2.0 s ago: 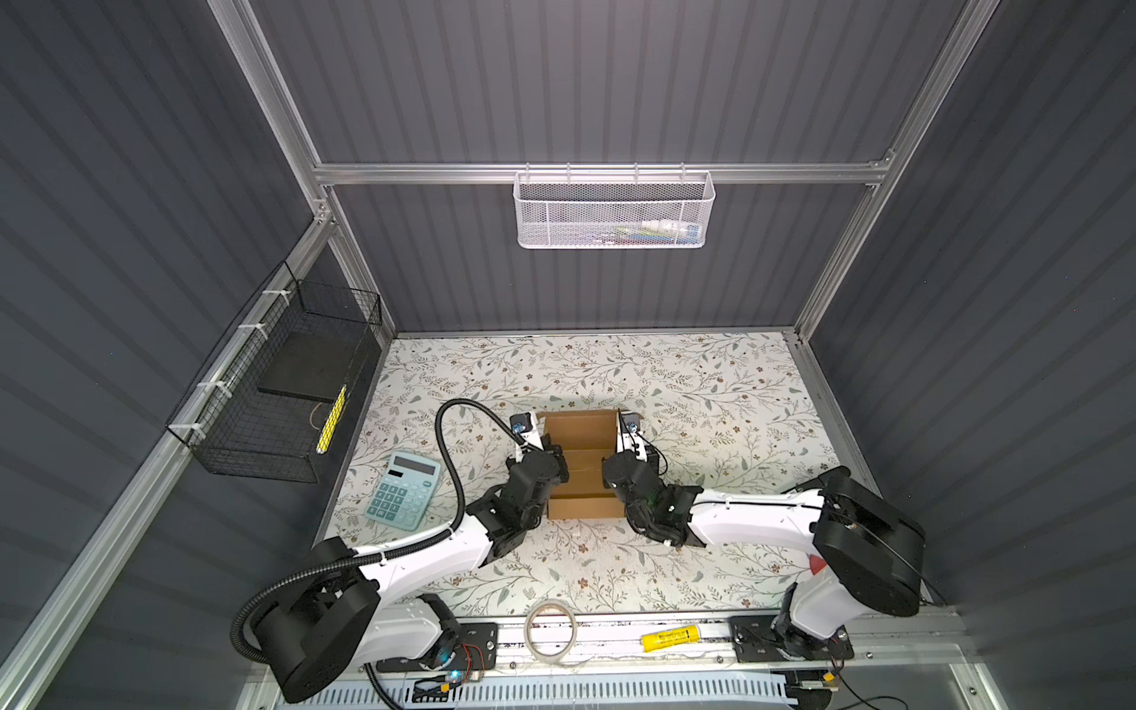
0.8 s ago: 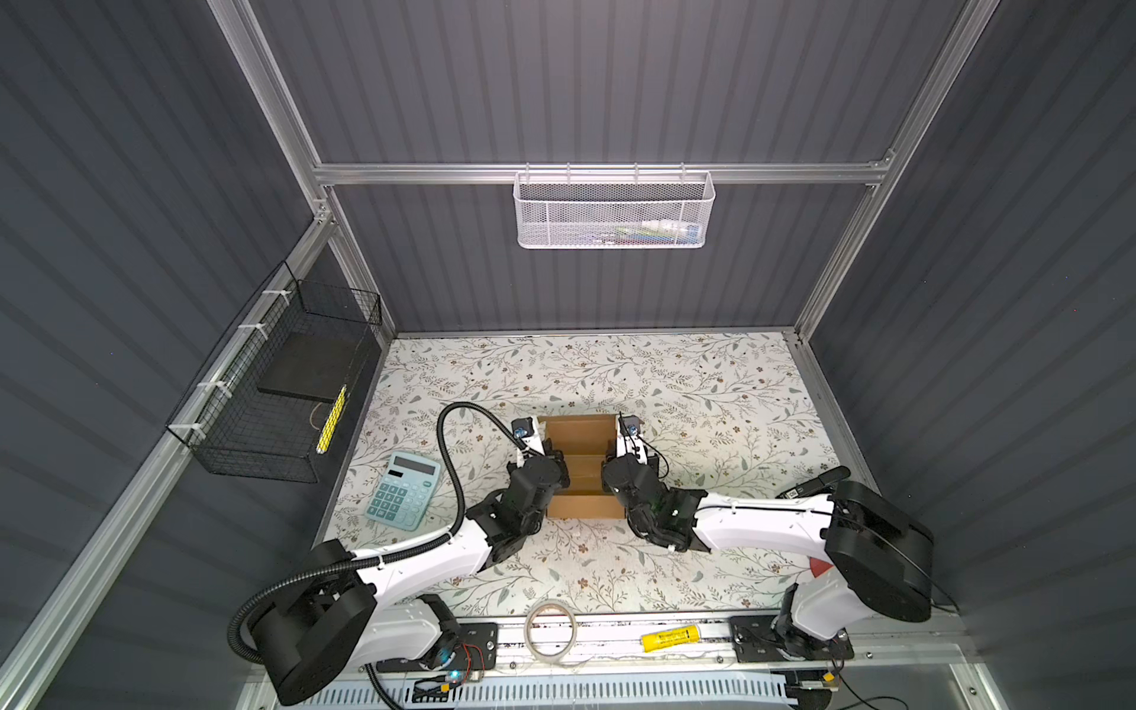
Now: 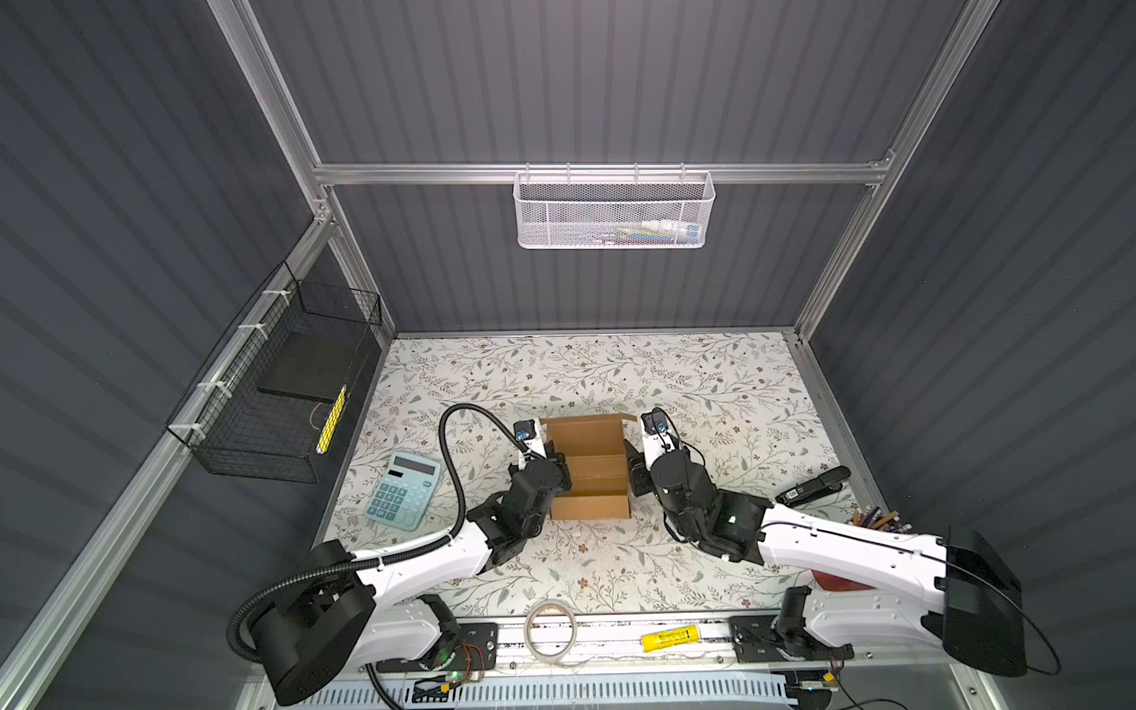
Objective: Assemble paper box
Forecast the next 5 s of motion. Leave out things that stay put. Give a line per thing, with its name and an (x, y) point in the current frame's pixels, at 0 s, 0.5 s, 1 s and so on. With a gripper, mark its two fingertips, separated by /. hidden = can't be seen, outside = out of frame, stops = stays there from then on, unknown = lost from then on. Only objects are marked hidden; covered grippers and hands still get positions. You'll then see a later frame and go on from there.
brown cardboard box: (588, 467) (588, 467) (589, 467) (589, 467) (589, 469) (588, 473) (582, 482) (576, 488) stops
robot's left gripper: (551, 444)/(552, 444) (552, 444)/(552, 444) (552, 444)/(552, 444) (552, 444)/(552, 444) (552, 444)/(553, 444) (552, 444)/(552, 444) (551, 447)/(551, 447) (544, 452)/(545, 452) (542, 453)/(542, 453) (539, 455)/(541, 455) (529, 456)/(537, 455)
robot's right gripper: (624, 440)/(646, 432) (606, 429)/(627, 410) (590, 437)/(608, 411) (591, 426)/(607, 399) (576, 429)/(587, 401) (573, 437)/(581, 412) (573, 452)/(578, 435) (570, 451)/(572, 443) (569, 449)/(570, 446) (568, 450)/(568, 449) (566, 456)/(566, 455)

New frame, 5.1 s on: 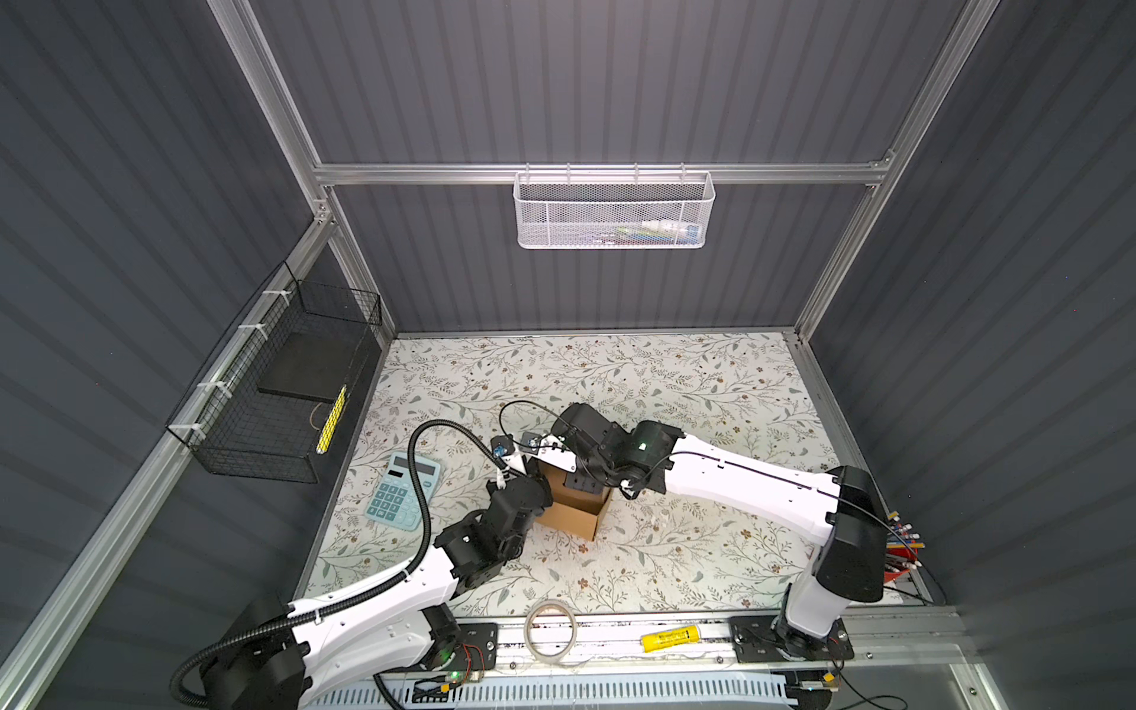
brown cardboard box: (572, 495) (570, 497) (570, 497) (570, 498) (573, 502) (568, 515) (566, 518) (566, 517) (566, 513) stops
robot's left gripper: (526, 457)/(535, 456) (507, 467)/(512, 466) (520, 495)/(521, 495) (525, 513)/(525, 513) (532, 519)/(533, 519) (529, 520)/(529, 519) (529, 521)/(529, 521) (536, 516)/(537, 516) (541, 511)/(541, 511) (522, 513)/(522, 513) (503, 503)/(504, 503)
robot's right gripper: (565, 457)/(565, 456) (565, 459)/(565, 458) (565, 459)/(565, 458) (565, 461)/(565, 460) (565, 463)/(565, 463) (556, 479)/(556, 476) (555, 483)/(556, 478) (554, 482)/(555, 476) (552, 489)/(557, 470) (549, 504)/(557, 475) (547, 523)/(559, 493)

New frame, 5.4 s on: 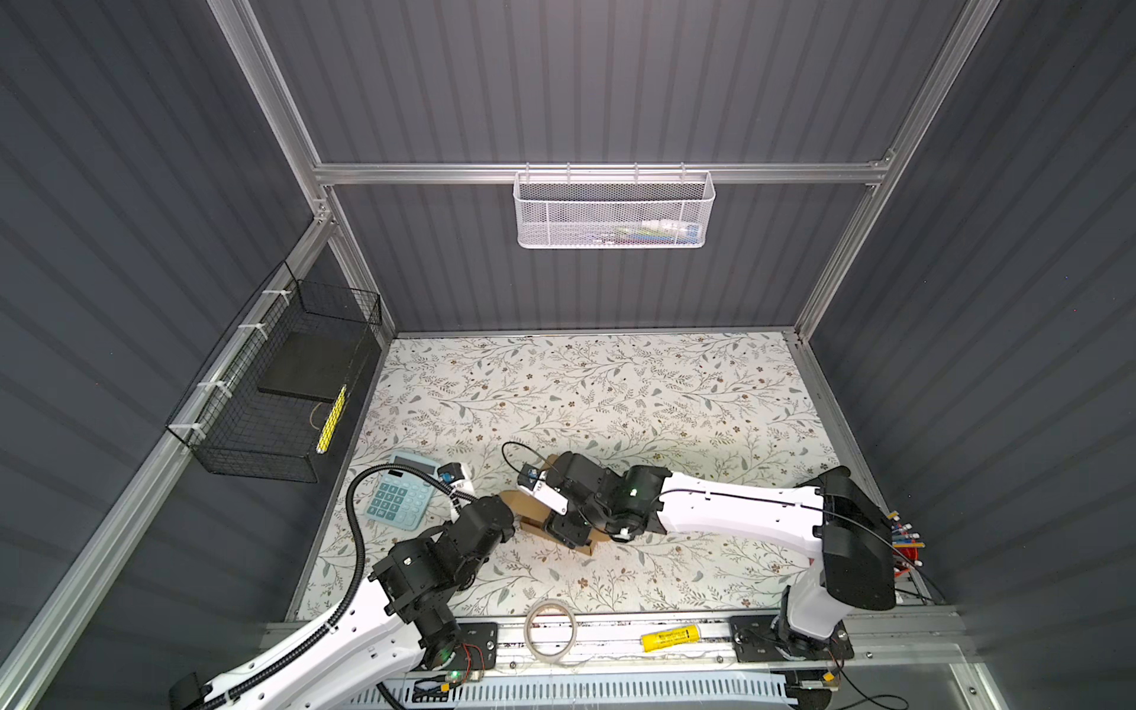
brown cardboard box: (559, 504) (573, 499) (587, 488) (595, 483) stops
robot's left gripper: (495, 501)/(495, 501) (496, 503)/(499, 502) (505, 503)/(510, 502) (515, 491)/(523, 488) (521, 461)/(529, 458) (543, 446)/(550, 444) (560, 442)/(566, 441) (562, 447)/(569, 447) stops
robot's right gripper: (541, 527)/(555, 496) (547, 534)/(561, 504) (569, 520)/(582, 492) (580, 519)/(595, 487) (592, 511)/(611, 479) (620, 470)/(645, 457) (632, 476)/(648, 475) stops

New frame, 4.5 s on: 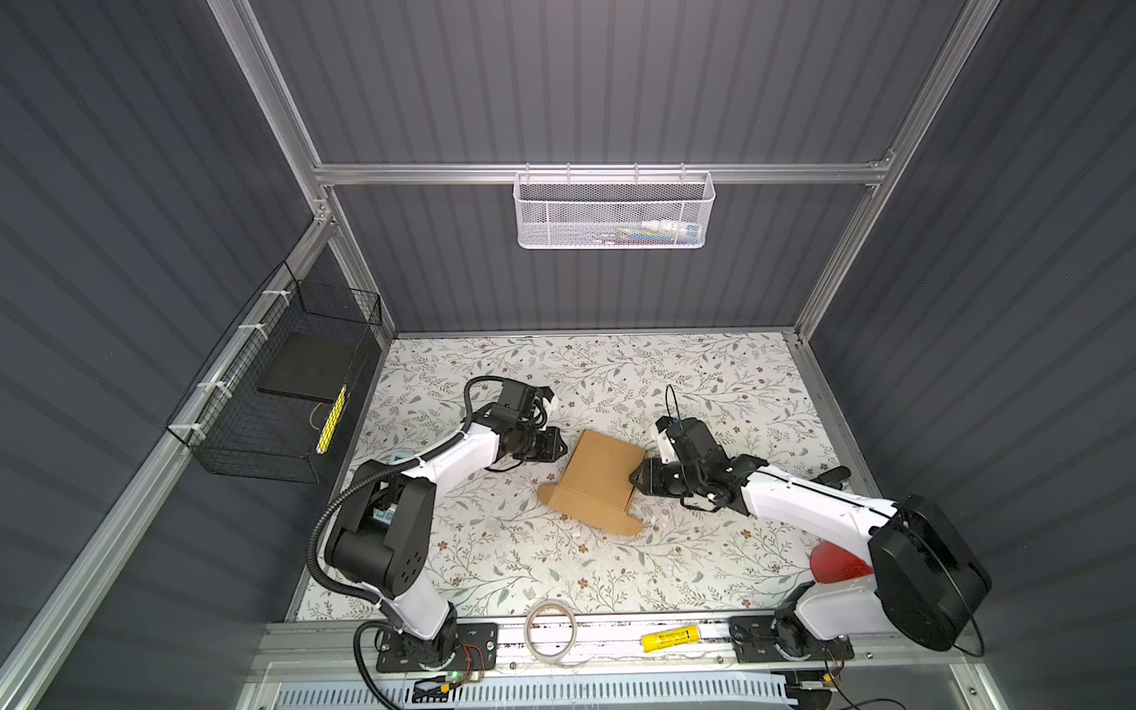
brown cardboard box: (595, 483) (595, 483) (595, 483) (595, 482) (596, 475) (596, 472) (595, 470) (595, 465) (595, 461) (596, 459) (598, 448)
robot's right gripper: (629, 475)/(641, 476) (629, 476)/(641, 477) (630, 477)/(642, 478) (630, 475)/(642, 476) (632, 468)/(654, 472) (632, 464)/(656, 473) (616, 457)/(637, 468) (603, 451)/(621, 462) (593, 447)/(610, 458) stops

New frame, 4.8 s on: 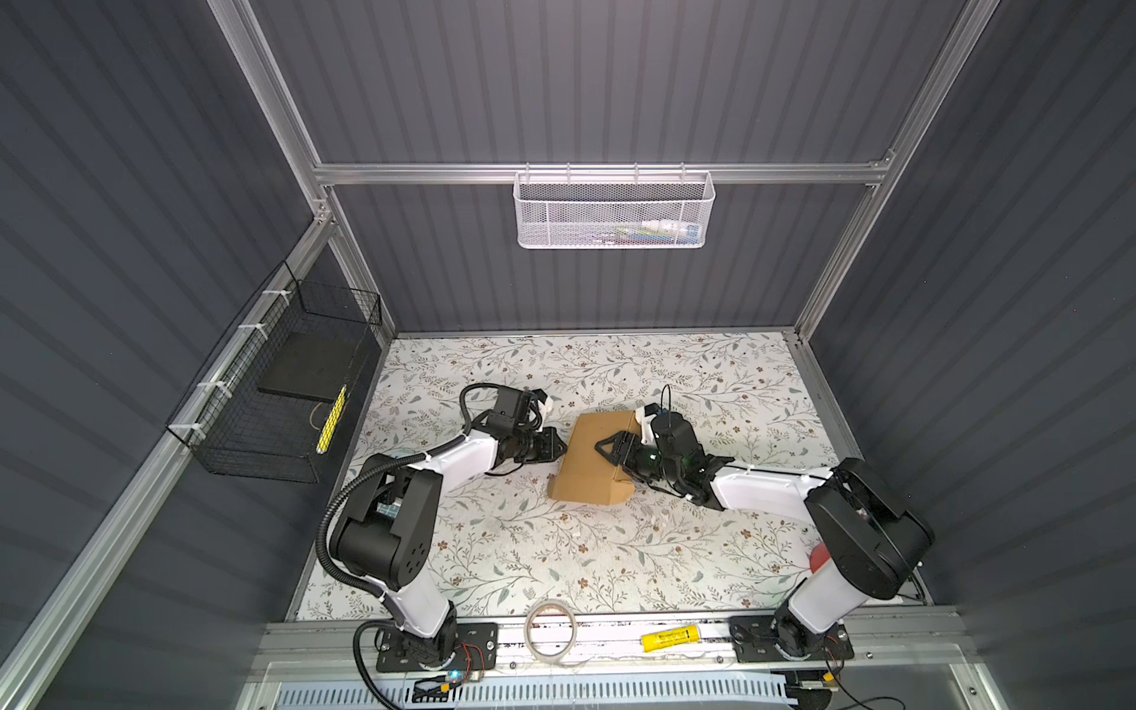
brown cardboard box: (596, 458) (599, 438) (602, 417) (608, 408) (614, 399) (613, 397) stops
robot's left gripper: (562, 450)/(568, 449) (555, 424)/(566, 422) (531, 392)/(546, 388) (531, 389)/(546, 384) (543, 394)/(555, 387) (551, 388)/(555, 378) (576, 395)/(577, 386) (585, 392)/(586, 385) (587, 384)/(587, 379) (592, 379)/(590, 373) (594, 379)/(593, 372)
robot's right gripper: (595, 445)/(610, 455) (600, 440)/(613, 449) (604, 404)/(616, 412) (612, 388)/(623, 395) (616, 390)/(625, 396) (616, 387)/(624, 392) (614, 385)/(621, 390) (614, 382)/(619, 387) stops

